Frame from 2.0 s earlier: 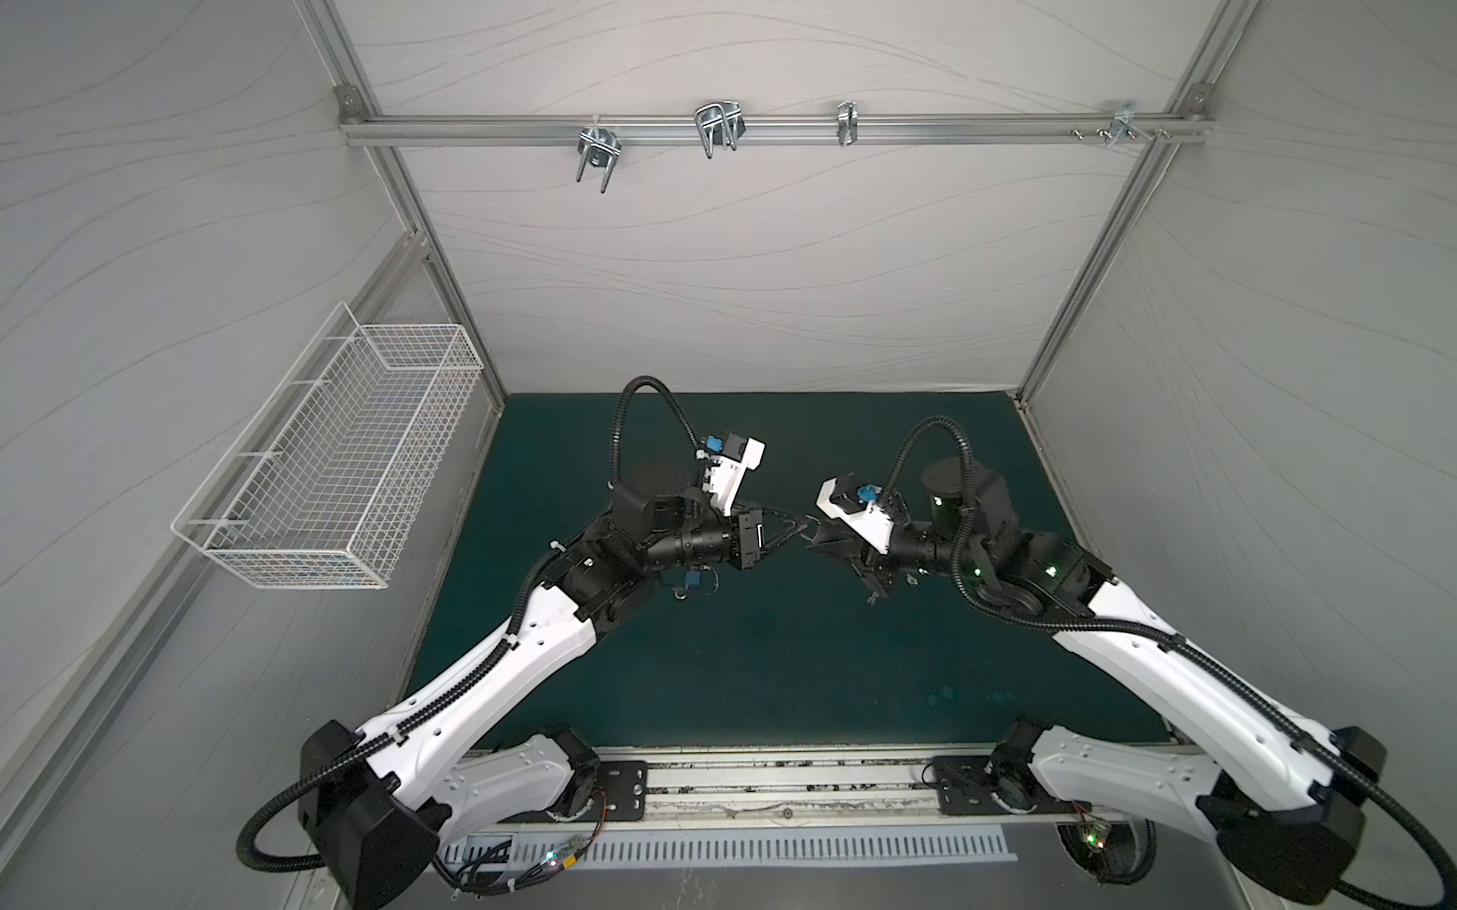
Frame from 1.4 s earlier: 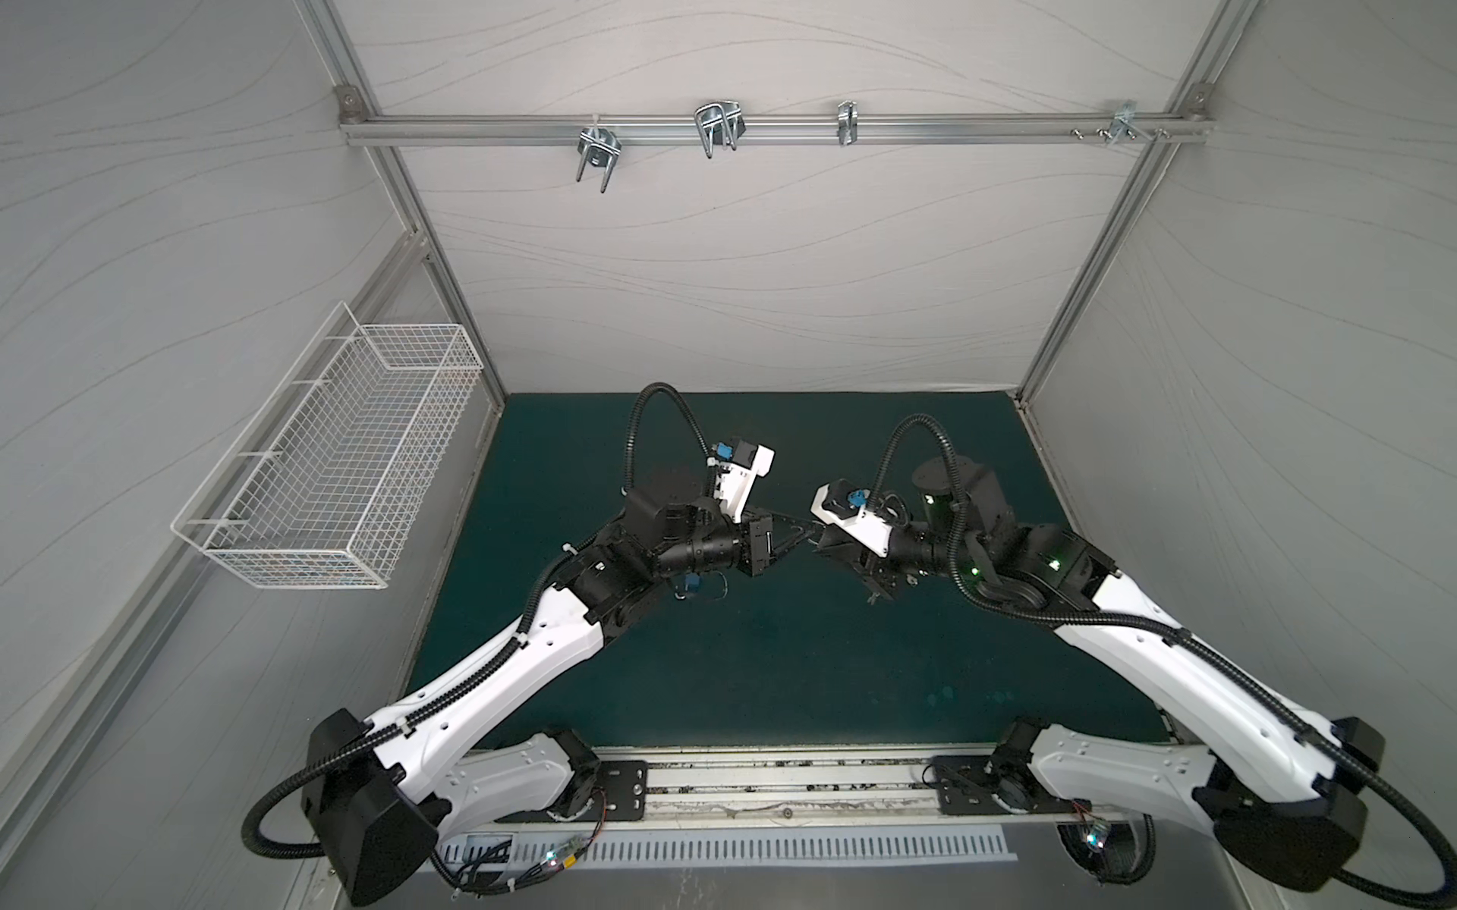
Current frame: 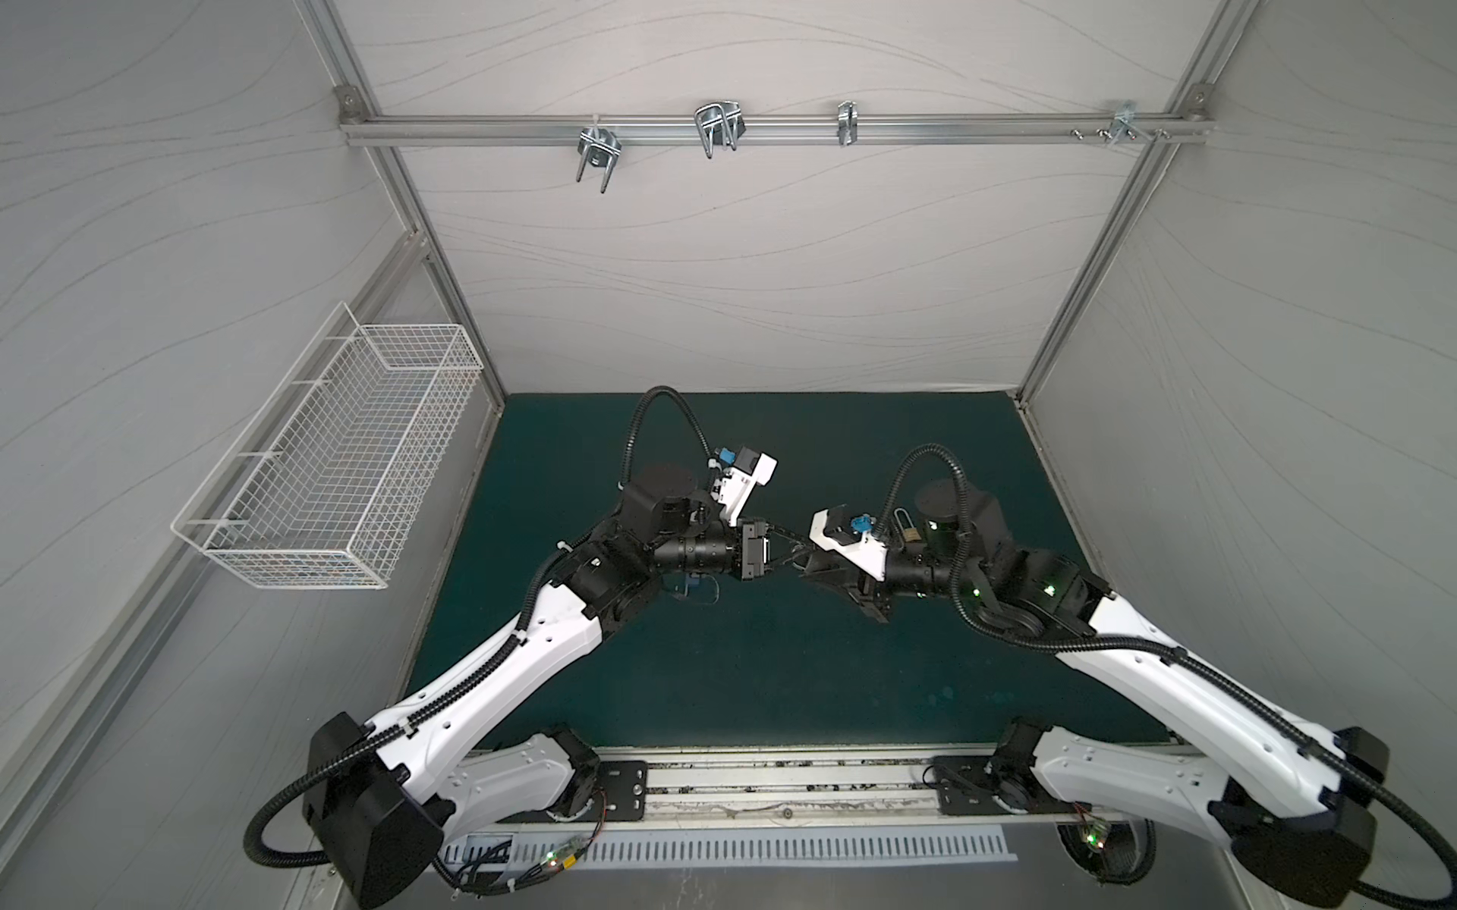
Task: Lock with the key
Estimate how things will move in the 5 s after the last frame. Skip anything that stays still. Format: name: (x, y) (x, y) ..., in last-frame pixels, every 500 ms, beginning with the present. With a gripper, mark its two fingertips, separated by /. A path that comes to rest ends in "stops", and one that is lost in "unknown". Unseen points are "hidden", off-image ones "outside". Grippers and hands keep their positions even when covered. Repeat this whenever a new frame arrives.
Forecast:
dark grey padlock: (811, 560) (806, 558) (790, 539) (791, 536) (792, 539) (788, 537) (758, 518) (748, 552) (749, 582) stops
small silver key: hidden hidden (811, 546) (811, 540) (813, 544) (811, 541) (821, 555) (835, 582) (843, 592) stops
left gripper: (804, 541)/(804, 551) (800, 537)/(800, 546) (785, 515)/(783, 524) (786, 511)/(784, 519) (788, 514)/(785, 521) (783, 512)/(781, 521) (752, 498)/(751, 505) (746, 534)/(745, 544) (751, 564)/(749, 576) stops
right gripper: (806, 553)/(801, 566) (809, 550)/(803, 569) (828, 526)/(819, 564) (815, 529)/(815, 555) (811, 539)/(811, 548) (811, 537)/(811, 546) (825, 552)/(825, 559) (838, 578)/(838, 586) (846, 589)/(847, 598) (839, 587)/(843, 598) (836, 582)/(841, 599)

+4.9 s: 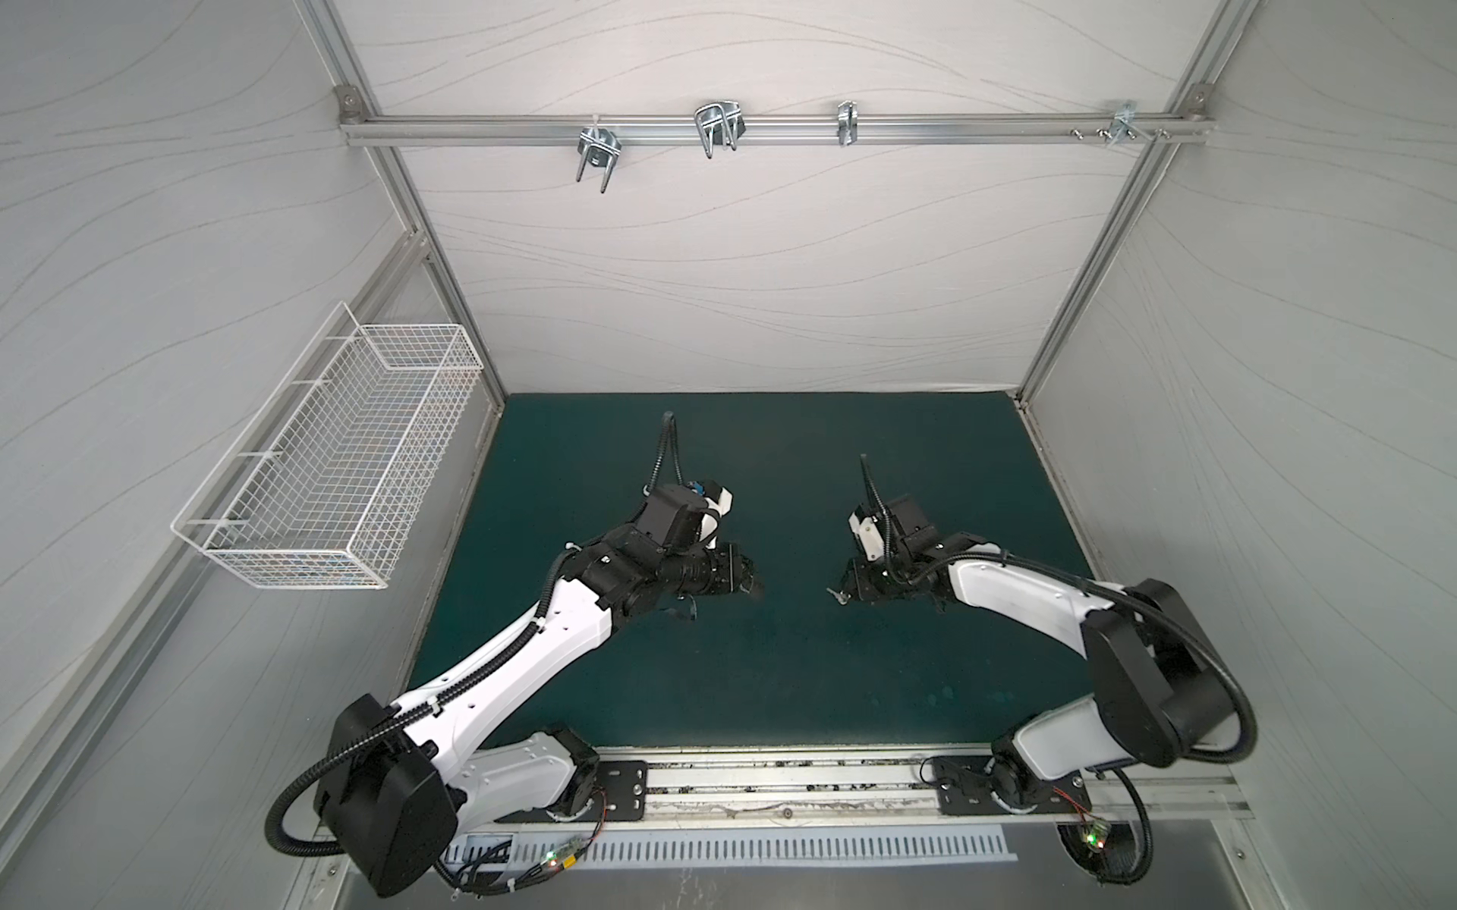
dark grey padlock: (749, 582) (771, 582) (791, 583) (797, 585) (801, 587) (812, 583) (830, 565) stops
left gripper: (754, 564)/(751, 576) (774, 563)/(772, 573) (792, 562)/(790, 571) (795, 562)/(792, 571) (797, 562)/(794, 571) (795, 551)/(792, 563) (739, 531)/(741, 549) (718, 539)/(722, 555) (701, 543)/(707, 561) (688, 543)/(695, 561) (677, 546)/(682, 564)
right gripper: (842, 582)/(849, 598) (820, 582)/(819, 600) (800, 582)/(791, 599) (793, 578)/(786, 592) (799, 580)/(794, 594) (812, 578)/(807, 592) (836, 567)/(823, 579) (836, 563)/(821, 571) stops

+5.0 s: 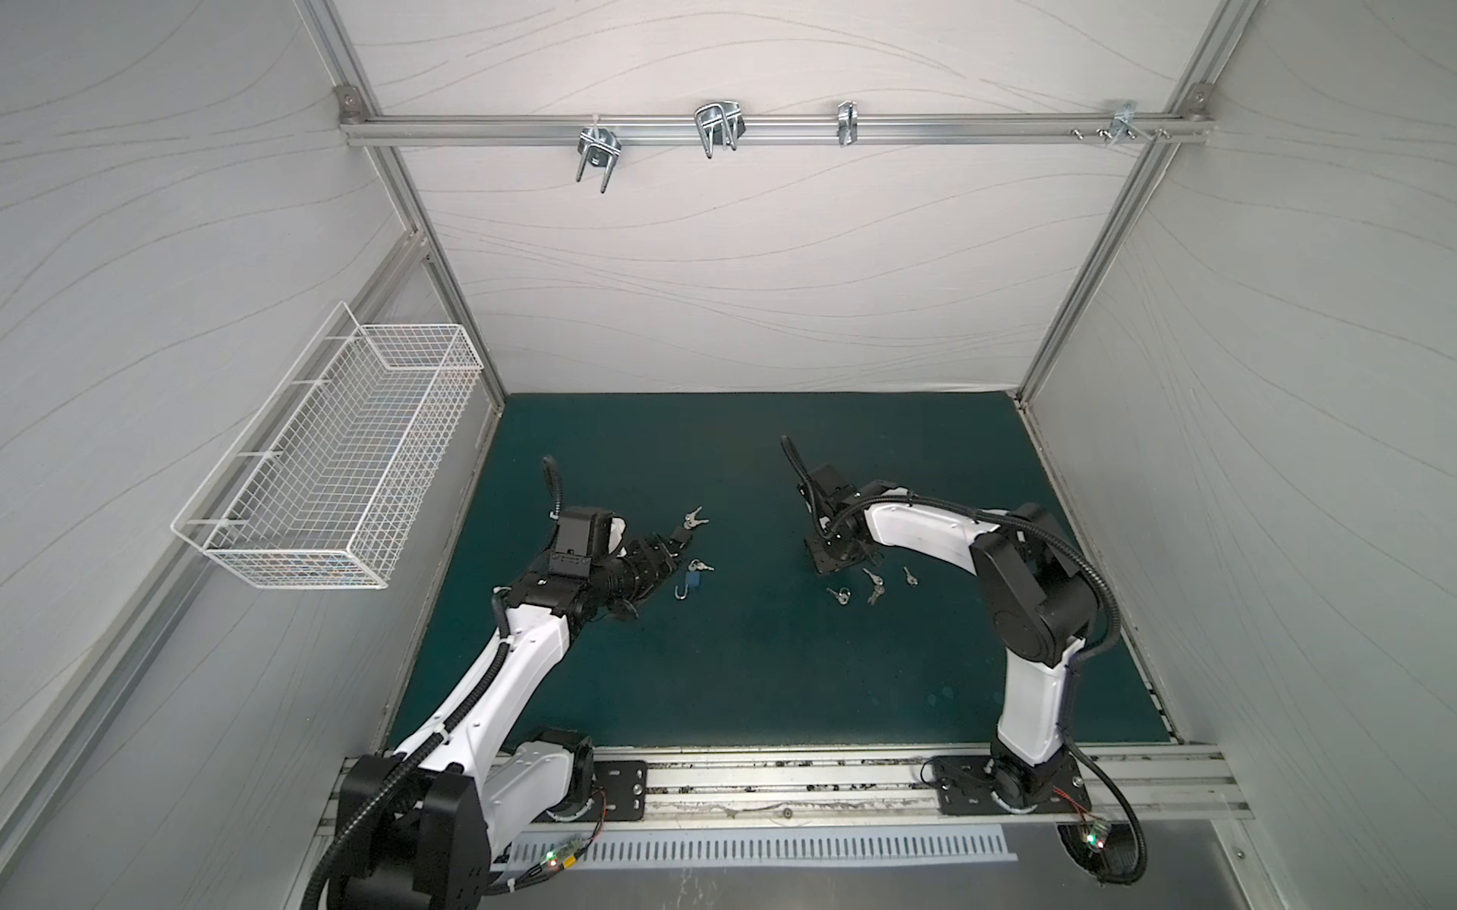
dark grey padlock: (678, 541) (678, 541) (678, 541) (678, 541) (678, 541) (689, 546) (733, 559) (746, 564) (721, 560) stops
left gripper: (676, 546)/(681, 564) (662, 548)/(669, 566) (674, 537)/(688, 541) (671, 535)/(689, 540) (669, 533)/(690, 538) (680, 536)/(701, 541) (726, 550)/(747, 554) (739, 555)/(760, 560) (712, 553)/(733, 554) stops
right gripper: (835, 562)/(813, 569) (790, 553)/(779, 569) (817, 548)/(801, 566) (832, 561)/(816, 579) (839, 566)/(823, 586) (843, 564)/(829, 585) (865, 548)/(868, 570) (869, 547)/(878, 568) (865, 552)/(869, 571) stops

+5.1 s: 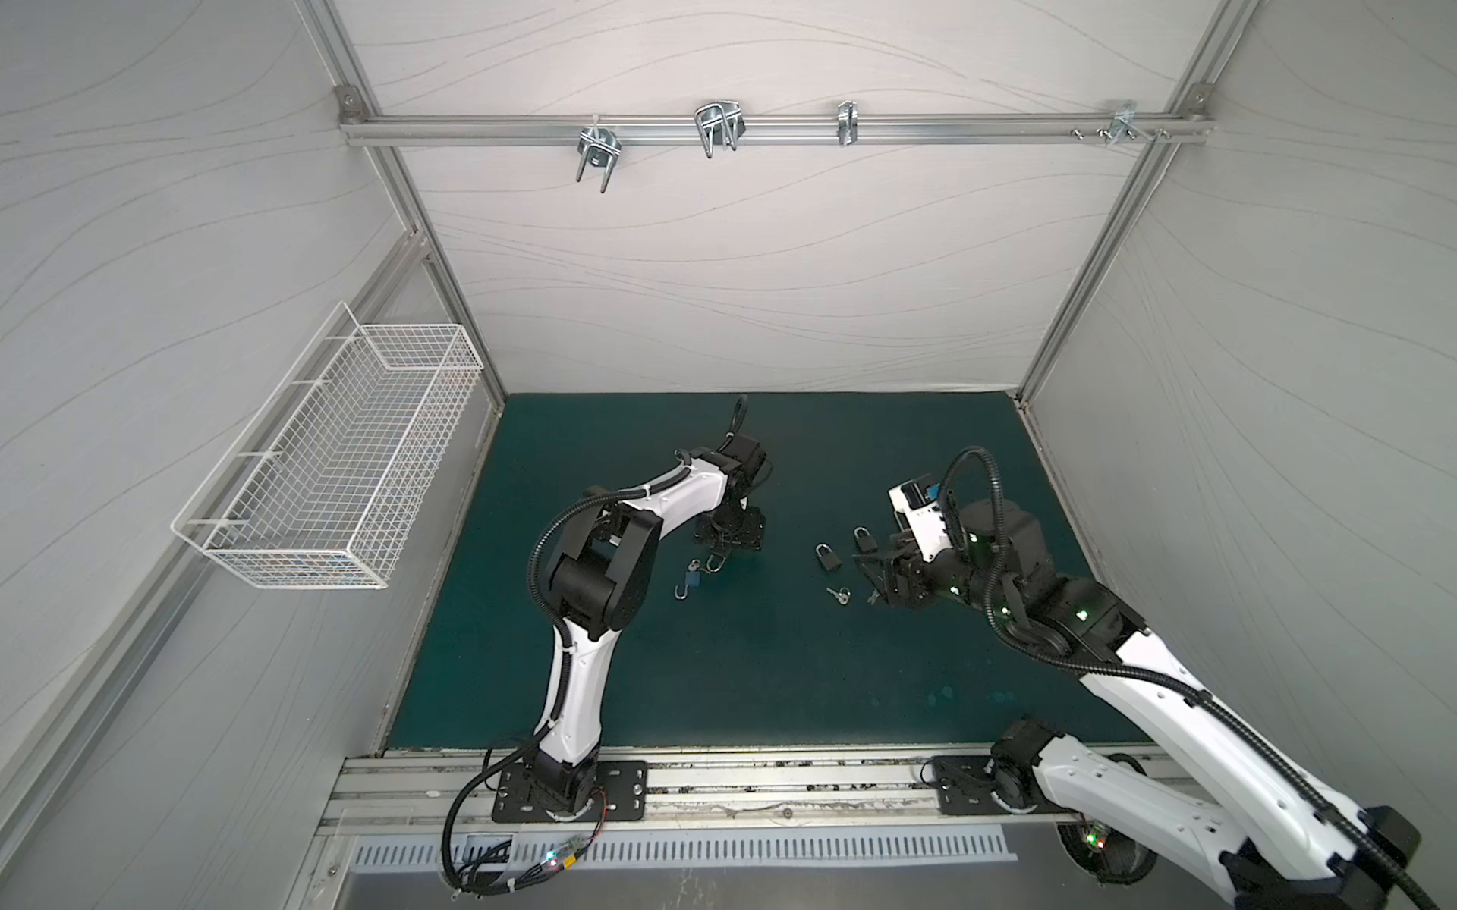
dark grey padlock: (717, 557) (756, 571) (756, 569) (756, 569) (756, 569) (756, 569) (756, 569) (757, 569) (761, 571) (765, 573) (771, 555)
left gripper: (713, 546)/(733, 551) (756, 560)/(772, 571) (754, 560)/(768, 575) (712, 566)/(715, 596) (693, 564)/(700, 592) (677, 549)/(688, 575) (667, 550)/(678, 573) (660, 550)/(671, 573) stops
right gripper: (856, 557)/(861, 573) (858, 557)/(863, 573) (840, 566)/(850, 584) (785, 592)/(805, 610) (770, 560)/(787, 578) (761, 559)/(775, 582) (759, 561)/(770, 580) (759, 562)/(768, 578) (763, 564)/(769, 579) (768, 566)/(771, 580) (773, 550)/(773, 565)

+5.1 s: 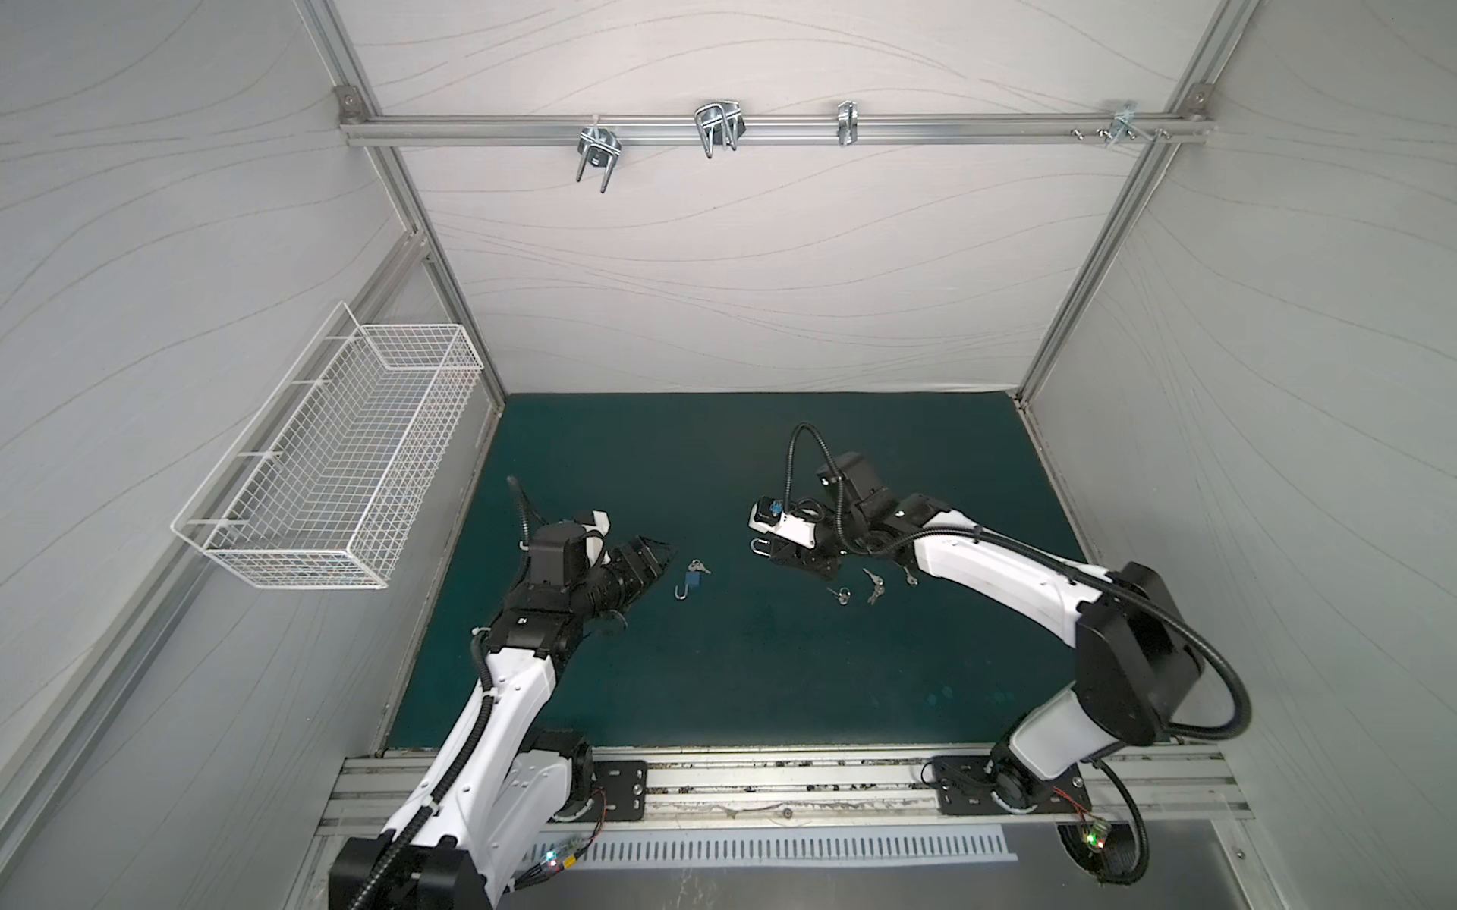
left gripper: (660, 541)/(669, 562) (714, 512)/(718, 526) (768, 516)/(768, 527) (790, 532)/(790, 544) (790, 532)/(790, 543) (792, 532)/(792, 541) (790, 533)/(790, 542) (787, 534)/(787, 543) (784, 532)/(784, 541) (776, 531)/(776, 539) (765, 526)/(765, 533)

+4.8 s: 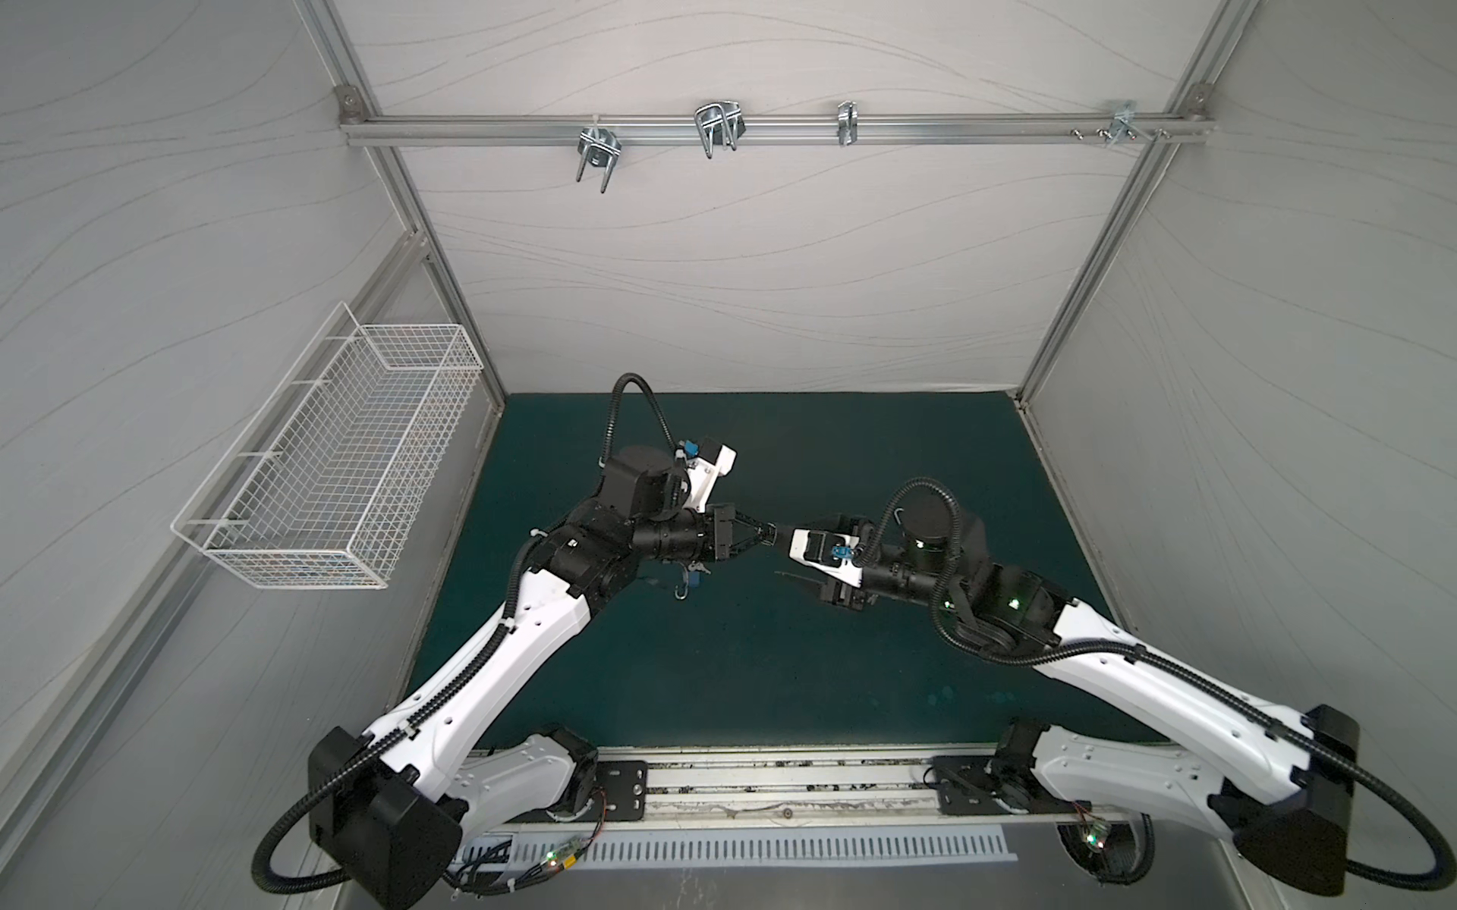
dark grey padlock: (774, 535) (771, 530) (771, 530) (772, 532) (772, 532) (772, 532) (770, 530) (757, 527) (748, 552) (730, 581) (713, 587)
silver keys on ring: hidden (792, 535) (793, 537) (795, 539) (795, 540) (795, 544) (804, 542) (827, 532) (861, 545) (854, 580) (798, 614)
left gripper: (767, 528)/(767, 535) (763, 523)/(763, 532) (760, 522)/(760, 531) (762, 523)/(762, 532) (763, 523)/(763, 532) (762, 523)/(762, 532) (759, 523)/(759, 530) (749, 520)/(749, 528) (743, 545)/(743, 555) (731, 573)/(731, 583) (715, 579)/(715, 590)
right gripper: (790, 532)/(776, 573) (809, 526)/(793, 567) (814, 514)/(805, 544) (800, 516)/(798, 533) (790, 530)/(790, 539) (793, 532)/(793, 539) (803, 532)/(803, 538) (830, 526)/(830, 533) (864, 539)/(864, 547) (859, 575)/(859, 584) (803, 608)/(803, 617)

